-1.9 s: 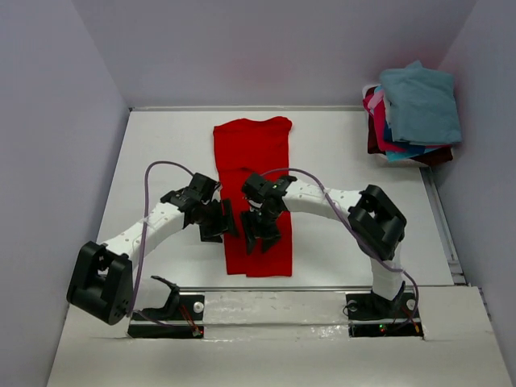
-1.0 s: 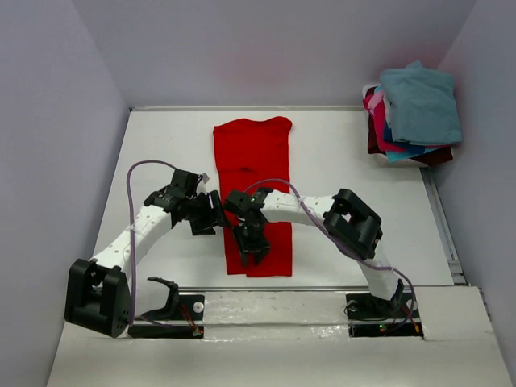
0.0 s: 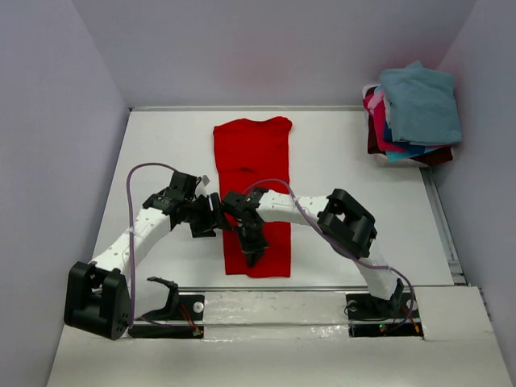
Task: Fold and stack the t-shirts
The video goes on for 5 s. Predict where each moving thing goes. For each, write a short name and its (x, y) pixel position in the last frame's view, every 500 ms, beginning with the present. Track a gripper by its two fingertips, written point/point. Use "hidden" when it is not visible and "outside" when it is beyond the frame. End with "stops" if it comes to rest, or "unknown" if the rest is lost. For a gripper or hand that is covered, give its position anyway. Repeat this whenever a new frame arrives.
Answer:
robot's left gripper: (216, 234)/(231, 228) (216, 233)/(231, 228) (216, 235)/(231, 230) (217, 242)/(229, 238) (218, 256)/(231, 252) (224, 260)/(236, 254) (225, 264)/(238, 256) (227, 269)/(239, 260) (228, 270)/(241, 260) (217, 259)/(233, 250) (218, 265)/(231, 257)
robot's right gripper: (249, 266)/(251, 266) (251, 266)/(251, 266) (256, 259)/(256, 259) (260, 257)/(260, 257) stops

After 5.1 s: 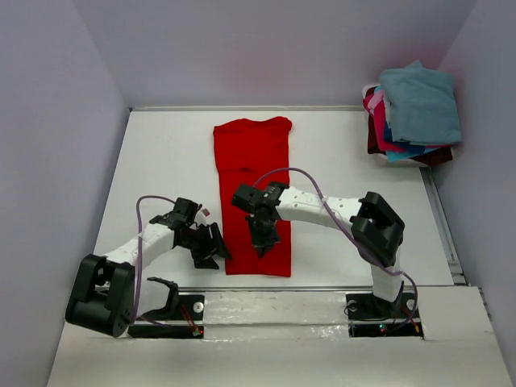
robot's left gripper: (219, 266)/(232, 258) (226, 271)/(236, 264) (229, 269)/(231, 268) stops
robot's right gripper: (260, 255)/(260, 255) (260, 254)/(260, 254) (261, 254)/(261, 254) (264, 259)/(268, 258) (279, 269)/(285, 268) (275, 265)/(286, 263) (280, 265)/(281, 265) (284, 266)/(284, 266) (286, 266)/(286, 266) (289, 263)/(290, 263) (293, 265)/(293, 265)

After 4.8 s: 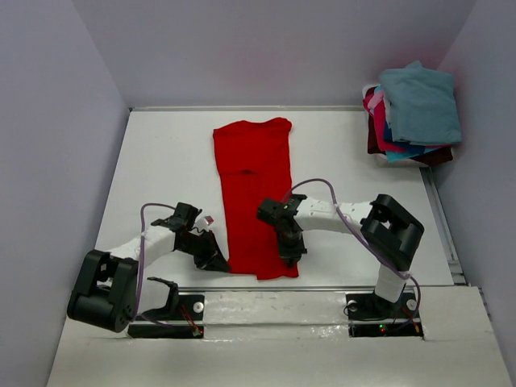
robot's left gripper: (229, 268)/(229, 268) (229, 270)/(229, 270) (227, 274)/(227, 274) (226, 277)/(226, 277) (225, 279)/(226, 278) (220, 259)/(230, 254) (235, 228)/(244, 224) (253, 212)/(262, 209) (262, 191)/(270, 187) (244, 192)/(252, 189) (230, 230)/(240, 226)
robot's right gripper: (291, 264)/(292, 264) (298, 265)/(299, 265) (299, 264)/(300, 264) (300, 266)/(301, 266) (290, 272)/(304, 269) (279, 252)/(297, 248) (283, 200)/(300, 201) (285, 174)/(300, 177) (289, 142)/(303, 147) (286, 167)/(299, 172) (293, 226)/(308, 230)

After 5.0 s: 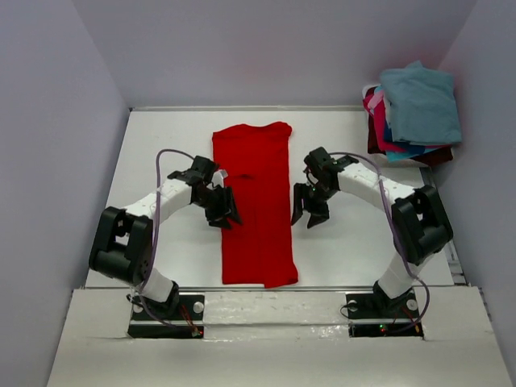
red t-shirt: (255, 204) (255, 204) (255, 204) (255, 204) (255, 204) (255, 204) (255, 202) (254, 200) (253, 199) (253, 193) (253, 193)
robot's left gripper: (231, 226)/(241, 222) (219, 262)/(232, 256) (218, 278)/(232, 271) (220, 283)/(232, 276) (222, 282)/(234, 274) (225, 280)/(232, 275) (229, 273)/(229, 273) (229, 268)/(229, 268) (227, 267)/(227, 267) (227, 238)/(227, 238) (226, 233)/(226, 233)
robot's right gripper: (292, 222)/(307, 225) (295, 259)/(310, 262) (290, 264)/(306, 267) (286, 273)/(302, 277) (282, 275)/(296, 279) (283, 276)/(295, 279) (286, 276)/(291, 278) (276, 267)/(281, 268) (276, 274)/(280, 275) (272, 265)/(277, 266) (266, 260)/(280, 260)

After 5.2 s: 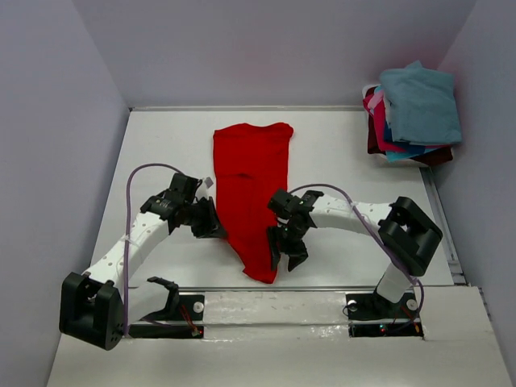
red t-shirt: (252, 193) (251, 197) (251, 201) (251, 201) (251, 201) (256, 190) (261, 179) stops
robot's left gripper: (226, 234)/(226, 234) (222, 257)/(222, 257) (209, 258)/(232, 249) (235, 184)/(256, 175) (231, 188)/(251, 177) (235, 177)/(253, 165) (237, 167)/(253, 155) (237, 166)/(253, 154) (242, 168)/(261, 159) (251, 191)/(271, 184) (241, 231)/(262, 222)
robot's right gripper: (272, 270)/(287, 270) (269, 274)/(285, 275) (268, 260)/(284, 261) (264, 197)/(273, 199) (266, 193)/(272, 194) (268, 179)/(275, 182) (280, 164)/(287, 168) (281, 162)/(292, 168) (283, 169)/(297, 174) (280, 195)/(296, 198) (281, 224)/(292, 225)

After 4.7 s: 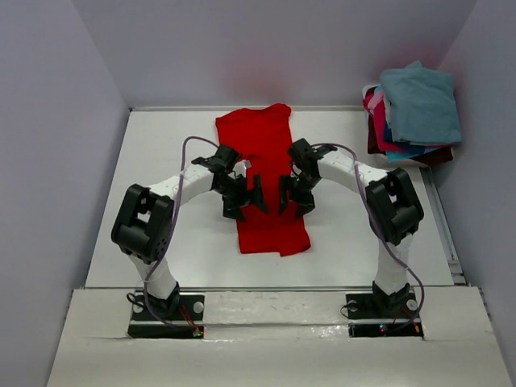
robot's left gripper: (246, 219)/(267, 212) (239, 239)/(260, 229) (236, 249)/(257, 238) (237, 249)/(257, 238) (238, 249)/(258, 238) (237, 251)/(257, 240) stops
robot's right gripper: (279, 214)/(295, 217) (279, 224)/(289, 225) (269, 236)/(278, 237) (278, 247)/(286, 247) (274, 248)/(281, 248) (278, 248)/(278, 248) (279, 246)/(279, 246) (272, 243)/(272, 243) (266, 245)/(279, 244) (281, 249)/(296, 249) (285, 244)/(300, 247)

